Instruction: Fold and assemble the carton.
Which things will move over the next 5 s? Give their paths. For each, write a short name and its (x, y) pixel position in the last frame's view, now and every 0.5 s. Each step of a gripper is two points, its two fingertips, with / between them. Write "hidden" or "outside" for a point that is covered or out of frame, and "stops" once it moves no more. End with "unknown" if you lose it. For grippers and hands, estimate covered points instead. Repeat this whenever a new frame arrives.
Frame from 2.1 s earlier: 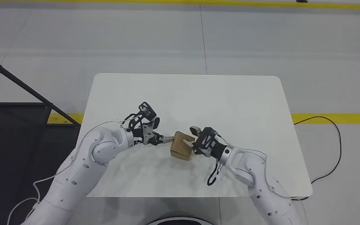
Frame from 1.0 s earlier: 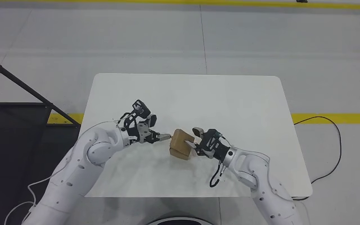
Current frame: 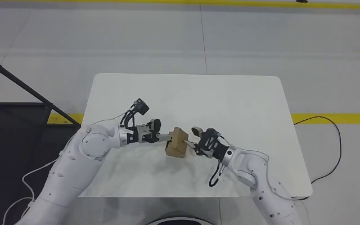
brown cardboard carton: (177, 144) (176, 143) (173, 142) (171, 141) (170, 141) (170, 141) (171, 141) (173, 142) (173, 143) (171, 144) (170, 149)
robot's left gripper: (159, 123)/(171, 139) (154, 119)/(165, 130) (152, 121)/(165, 131) (153, 123)/(166, 132) (156, 124)/(165, 129) (154, 131)/(157, 130) (158, 134)/(159, 133) (161, 138)/(162, 138) (163, 140)/(163, 141) (158, 136)/(156, 136) (161, 136)/(160, 136)
robot's right gripper: (183, 143)/(193, 128) (181, 142)/(191, 127) (175, 142)/(186, 126) (173, 141)/(184, 125) (173, 141)/(184, 125) (174, 140)/(184, 125) (174, 141)/(185, 126) (176, 142)/(187, 125) (175, 143)/(187, 125) (174, 144)/(186, 126) (170, 152)/(183, 134)

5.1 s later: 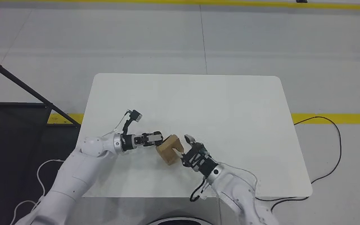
brown cardboard carton: (170, 150) (170, 150) (171, 151) (173, 148) (175, 146) (178, 144) (179, 144) (178, 144) (176, 145) stops
robot's right gripper: (171, 151)/(187, 135) (170, 166)/(195, 145) (165, 166)/(190, 146) (170, 163)/(198, 145) (177, 160)/(205, 144) (184, 156)/(211, 141) (196, 146)/(220, 129) (186, 143)/(209, 124) (180, 142)/(203, 123) (175, 142)/(198, 123) (174, 142)/(197, 122)

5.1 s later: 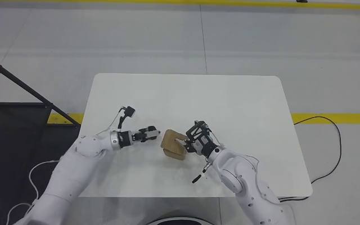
robot's left gripper: (156, 131)/(158, 132) (150, 125)/(161, 140) (148, 124)/(161, 141) (145, 122)/(162, 137) (147, 122)/(165, 140) (150, 123)/(168, 143) (151, 124)/(169, 143) (150, 124)/(168, 143) (149, 122)/(166, 140) (153, 123)/(170, 143) (152, 124)/(169, 144)

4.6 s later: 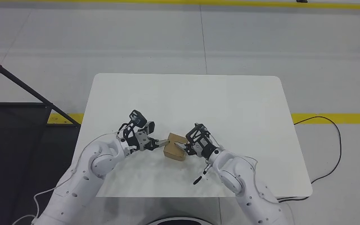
brown cardboard carton: (176, 147) (176, 147) (177, 147) (177, 147) (177, 145) (182, 134) (182, 134) (182, 134) (182, 134) (182, 133) (183, 131)
robot's right gripper: (174, 145)/(197, 125) (175, 145)/(198, 125) (177, 149)/(201, 125) (176, 158)/(200, 131) (176, 157)/(201, 133) (188, 141)/(215, 124) (179, 151)/(204, 131) (172, 148)/(197, 129) (169, 145)/(196, 129) (169, 142)/(194, 128) (172, 139)/(193, 126)

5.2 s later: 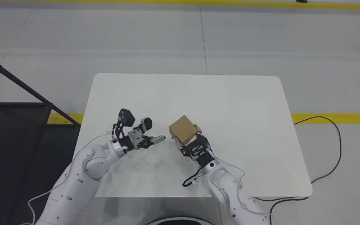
brown cardboard carton: (184, 130) (184, 131) (186, 129) (191, 130) (197, 133) (203, 136) (211, 137) (218, 136) (207, 121) (199, 109) (204, 108)
robot's left gripper: (150, 119)/(165, 140) (149, 119)/(164, 139) (150, 119)/(165, 139) (149, 119)/(164, 138) (154, 121)/(168, 141) (158, 121)/(172, 142) (150, 117)/(163, 138) stops
robot's right gripper: (173, 140)/(195, 126) (174, 141)/(195, 126) (175, 140)/(196, 125) (178, 145)/(197, 122) (179, 152)/(197, 125) (192, 154)/(205, 121) (219, 167)/(226, 124) (217, 161)/(228, 119) (200, 141)/(219, 102) (187, 125)/(213, 92) (182, 116)/(212, 87)

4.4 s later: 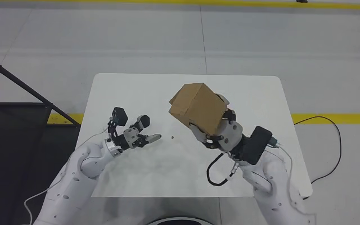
brown cardboard carton: (198, 109) (203, 108) (209, 107) (210, 108) (201, 116) (189, 123) (185, 126) (185, 127) stops
robot's left gripper: (147, 117)/(160, 138) (147, 117)/(161, 138) (150, 117)/(163, 139) (150, 117)/(163, 139) (148, 114)/(161, 134) (148, 112)/(161, 130) (155, 114)/(170, 131) (162, 114)/(181, 129) (166, 115)/(186, 133) stops
robot's right gripper: (188, 130)/(212, 95) (182, 116)/(213, 87) (191, 121)/(216, 89) (216, 131)/(225, 94) (194, 133)/(210, 105) (179, 135)/(196, 115) (179, 137)/(194, 120) (178, 138)/(193, 121) (179, 139)/(194, 122) (178, 144)/(196, 121) (192, 135)/(213, 113)

